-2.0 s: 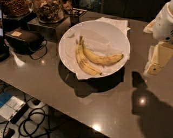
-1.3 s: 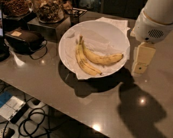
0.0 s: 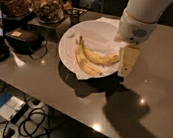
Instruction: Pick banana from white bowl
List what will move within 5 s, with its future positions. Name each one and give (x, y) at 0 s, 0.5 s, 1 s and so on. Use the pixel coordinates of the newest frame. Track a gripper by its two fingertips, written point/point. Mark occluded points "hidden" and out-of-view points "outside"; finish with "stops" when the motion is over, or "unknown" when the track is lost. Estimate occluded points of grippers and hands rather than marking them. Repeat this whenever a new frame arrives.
robot gripper: (122, 76)/(115, 40) (114, 68)/(110, 44) (107, 61)/(105, 49) (102, 61)/(101, 50) (99, 60)/(99, 49) (100, 58)/(101, 48) (100, 59)/(101, 49) (100, 61)/(100, 50) (99, 63)/(100, 51) (100, 64)/(100, 52) (100, 65)/(101, 54)

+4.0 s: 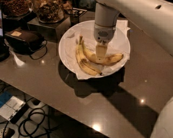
curved yellow banana: (101, 58) (101, 58) (101, 58) (101, 58) (101, 58) (100, 58) (98, 56) (95, 53) (92, 50) (88, 45) (83, 44)
robot gripper: (99, 63)/(100, 51) (100, 64)/(100, 52) (100, 65)/(101, 54) (101, 66)/(101, 55) (101, 65)/(101, 57) (100, 65)/(100, 56) (98, 64)/(99, 55) (96, 61)/(97, 52) (94, 58)/(95, 49) (90, 53)/(91, 44) (86, 52)/(87, 43)

